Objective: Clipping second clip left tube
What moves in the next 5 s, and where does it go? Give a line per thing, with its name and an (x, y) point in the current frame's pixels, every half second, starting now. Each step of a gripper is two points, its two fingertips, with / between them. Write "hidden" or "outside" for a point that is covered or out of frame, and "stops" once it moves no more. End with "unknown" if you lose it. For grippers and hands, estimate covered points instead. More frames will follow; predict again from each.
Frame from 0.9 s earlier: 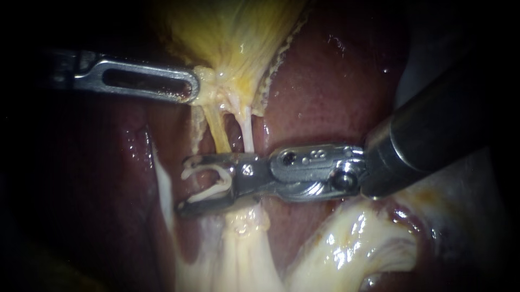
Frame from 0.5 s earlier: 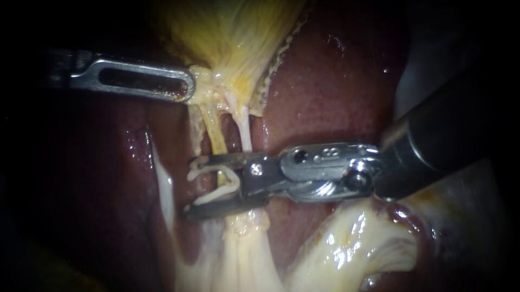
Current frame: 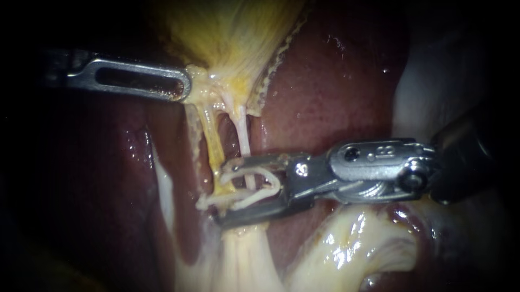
white surgical clip: (253, 187) (261, 176) (264, 170) (267, 169) (265, 169) (259, 169) (251, 170) (231, 176) (223, 188) (220, 195) (218, 193)
right gripper: (222, 170)/(215, 222) (233, 159)/(226, 209) (238, 152)/(232, 198) (242, 152)/(236, 196) (240, 153)/(234, 195) (233, 154)/(229, 195) (224, 157)/(220, 197) (202, 163)/(201, 202) (194, 177)/(195, 218) (189, 189)/(191, 220) (183, 193)/(182, 206)

